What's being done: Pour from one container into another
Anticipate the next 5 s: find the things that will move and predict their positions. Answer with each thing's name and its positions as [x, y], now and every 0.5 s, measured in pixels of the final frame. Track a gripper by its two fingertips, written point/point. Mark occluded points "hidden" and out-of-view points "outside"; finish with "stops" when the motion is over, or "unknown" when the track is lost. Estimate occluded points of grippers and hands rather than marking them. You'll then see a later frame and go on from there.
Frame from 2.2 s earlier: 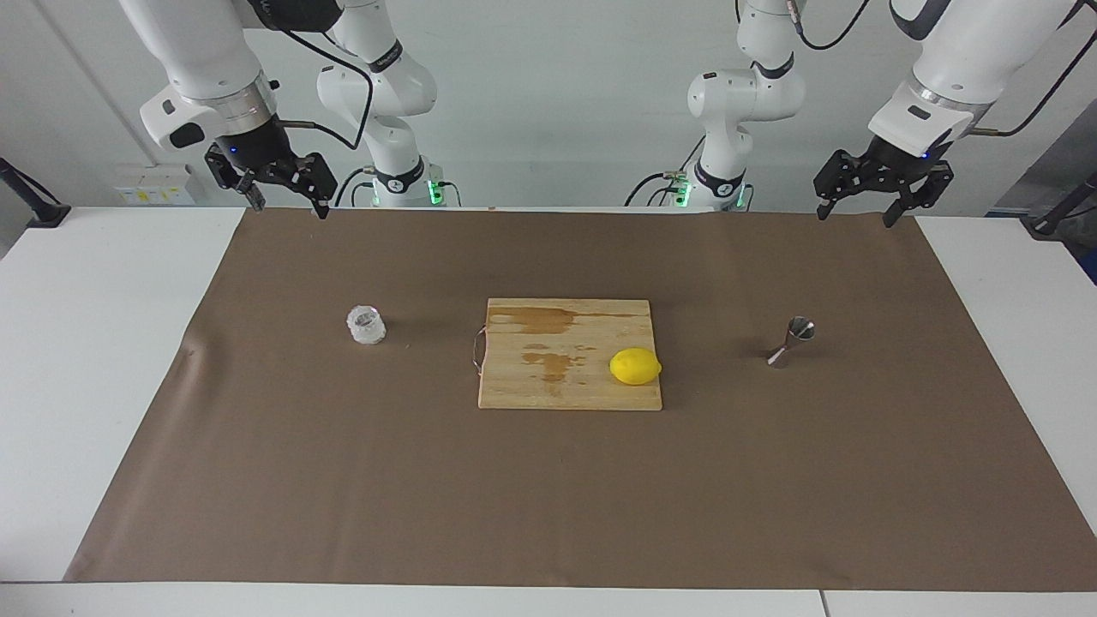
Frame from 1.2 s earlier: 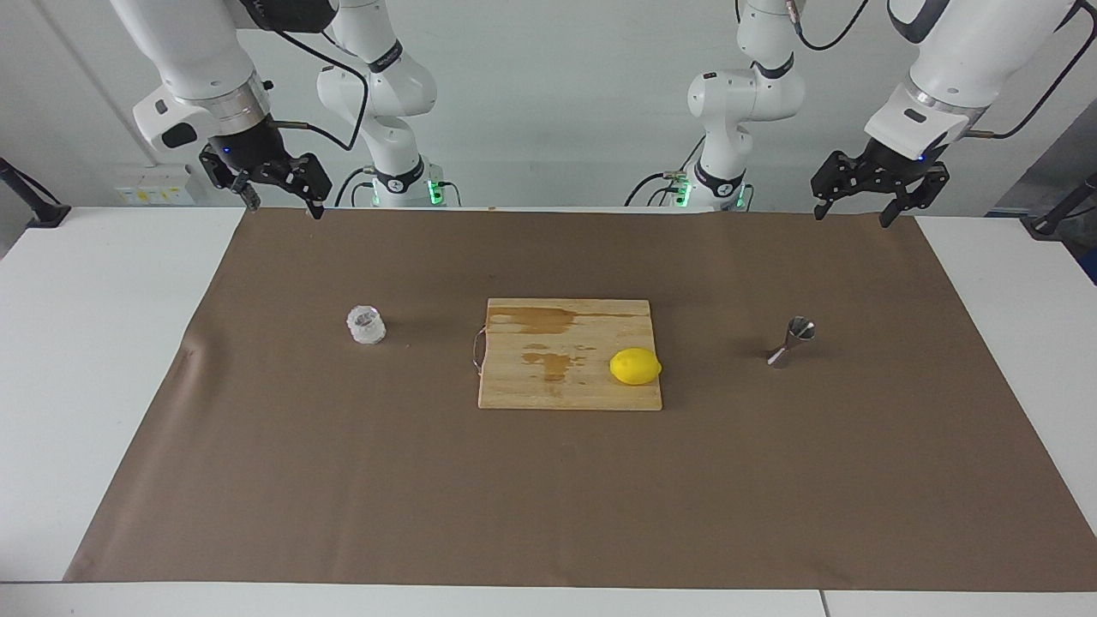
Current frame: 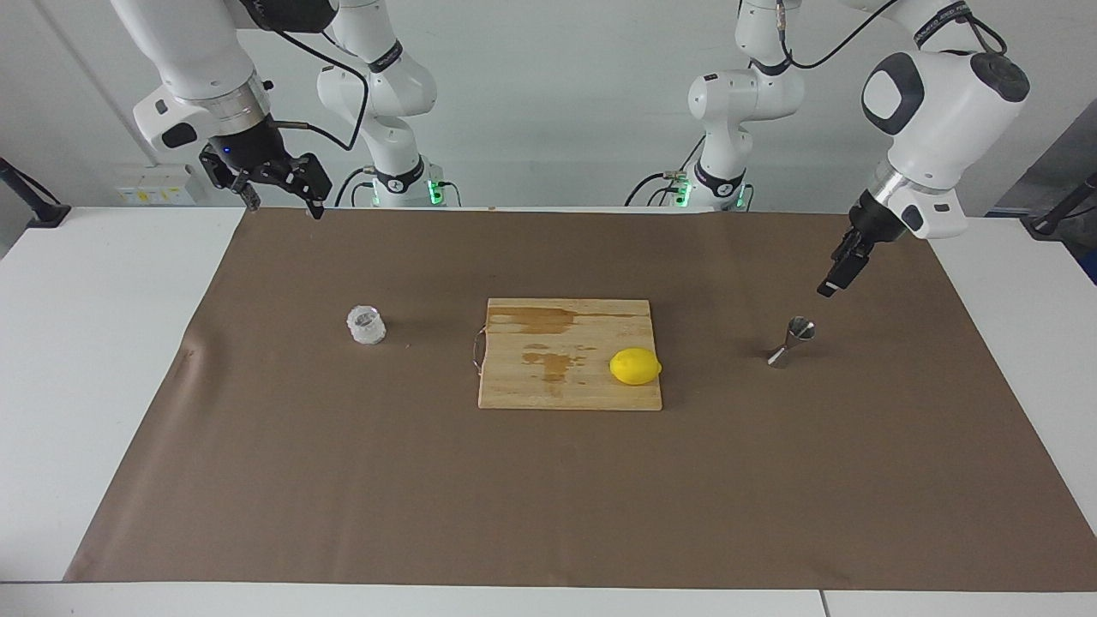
robot's left gripper: [827, 292]/[840, 261] [821, 332]/[816, 296] [819, 349]/[812, 312] [813, 359]/[806, 322] [810, 360]/[802, 323] [808, 359]/[802, 325] [806, 358]/[799, 326] [804, 357]/[799, 329] stops

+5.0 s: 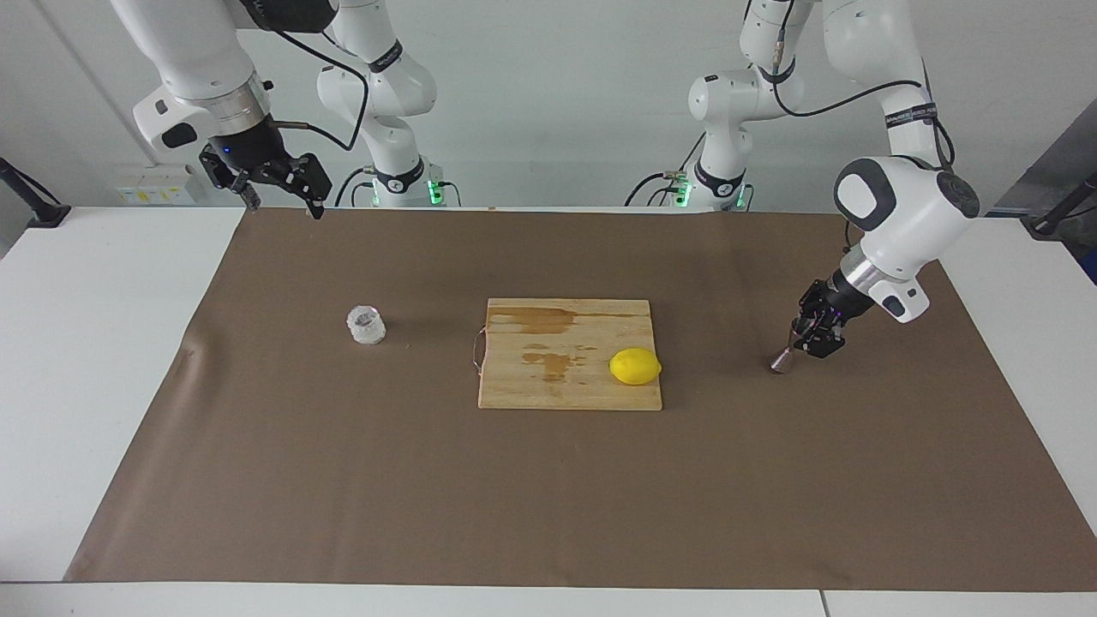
metal jigger: [792, 346] [785, 336] [731, 319] [651, 320] [601, 325] [570, 327] [559, 327] stops
robot's left gripper: [800, 352]/[797, 336] [792, 343]/[791, 327] [736, 324]/[736, 307] [654, 324]/[653, 307] [597, 325]/[596, 308] [570, 336]/[569, 319] [559, 338]/[558, 322] [561, 340]/[560, 324] [559, 339]/[558, 323] [564, 350]/[563, 310] [598, 332]/[603, 293]

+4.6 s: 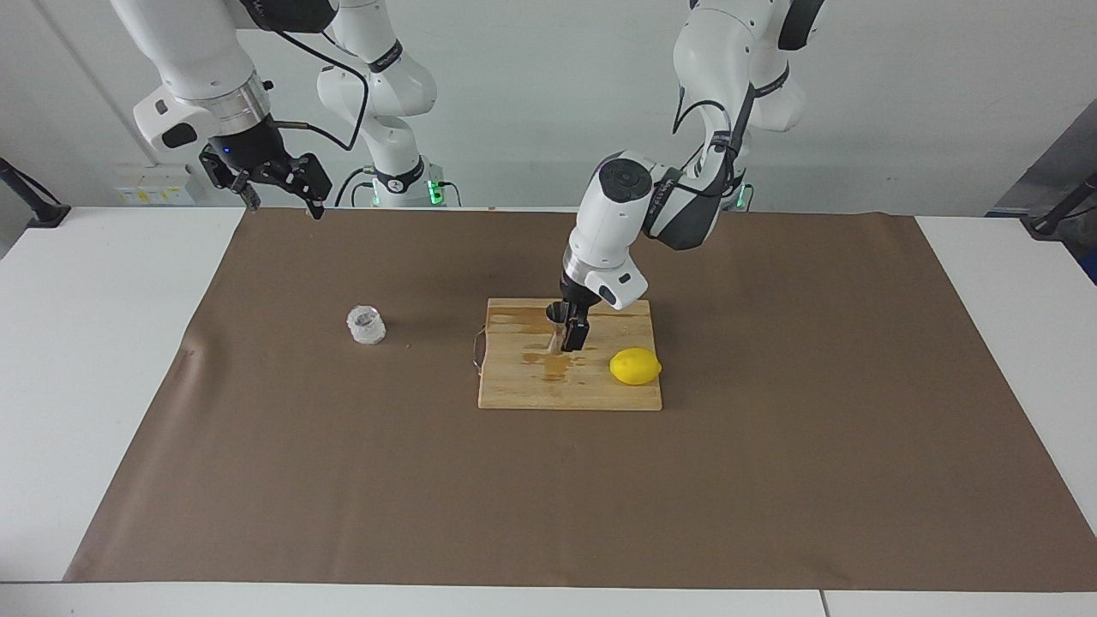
robot's left gripper: [566, 350]/[566, 311] [608, 326]/[616, 287] [682, 304]/[705, 272] [742, 283]/[786, 271] [783, 268]/[839, 270] [815, 225]/[873, 228] [819, 223]/[877, 227] [831, 213]/[890, 215] stops
robot's right gripper: [258, 207]/[317, 214] [258, 207]/[317, 214] [254, 204]/[313, 212] [258, 231]/[321, 222] [283, 262]/[332, 232] [311, 292]/[341, 253] [323, 325]/[338, 285] [337, 332]/[350, 294] [347, 334]/[359, 297] [357, 344]/[369, 308] [363, 345]/[375, 309]

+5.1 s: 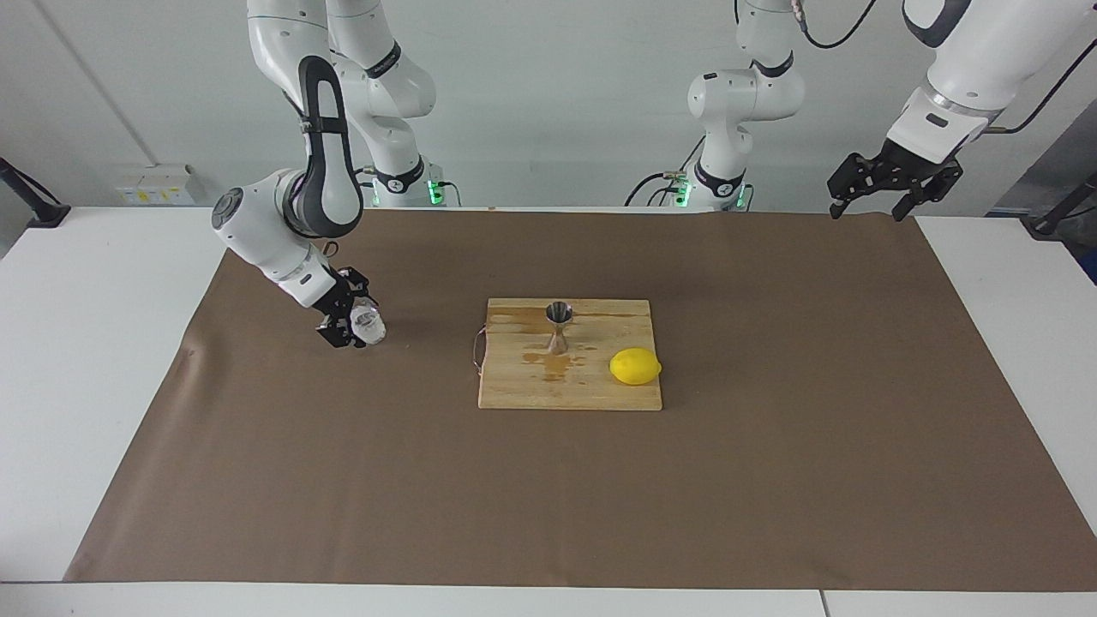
small clear glass: [365, 324] [366, 324] [368, 325] [376, 329] [402, 330] [442, 325] [479, 321] [510, 320] [529, 318] stops
robot's right gripper: [364, 346]/[375, 309] [364, 350]/[374, 315] [369, 345]/[375, 325] [373, 349]/[380, 329] [402, 352]/[410, 331] [438, 350]/[447, 328] [471, 345]/[478, 323] [504, 345]/[509, 323] [521, 341]/[523, 319] stops

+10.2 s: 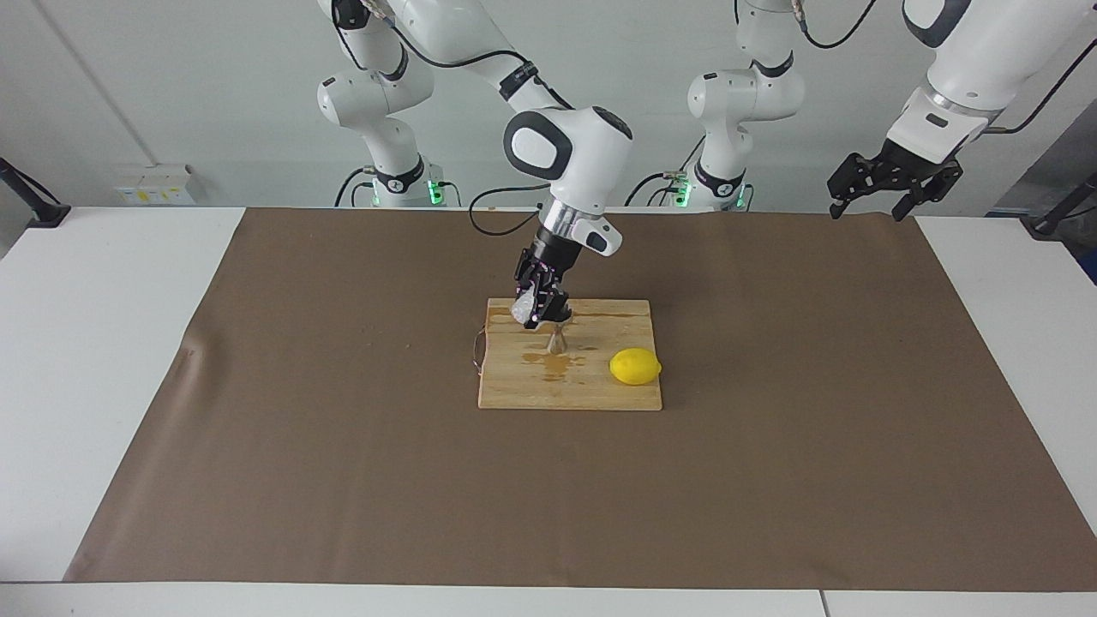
small clear glass: [530, 305] [530, 305] [530, 305] [535, 303] [533, 303] [535, 302] [518, 296] [494, 304] [454, 313] [424, 324] [398, 329]
robot's right gripper: [529, 329]/[520, 312] [528, 330]/[519, 313] [529, 330]/[519, 313] [534, 327]/[523, 311] [532, 327]/[521, 311] [534, 325]/[523, 308] [517, 318]/[512, 300] [486, 324]/[489, 303] [441, 334]/[449, 311] [416, 345]/[423, 323] [388, 350]/[394, 328]

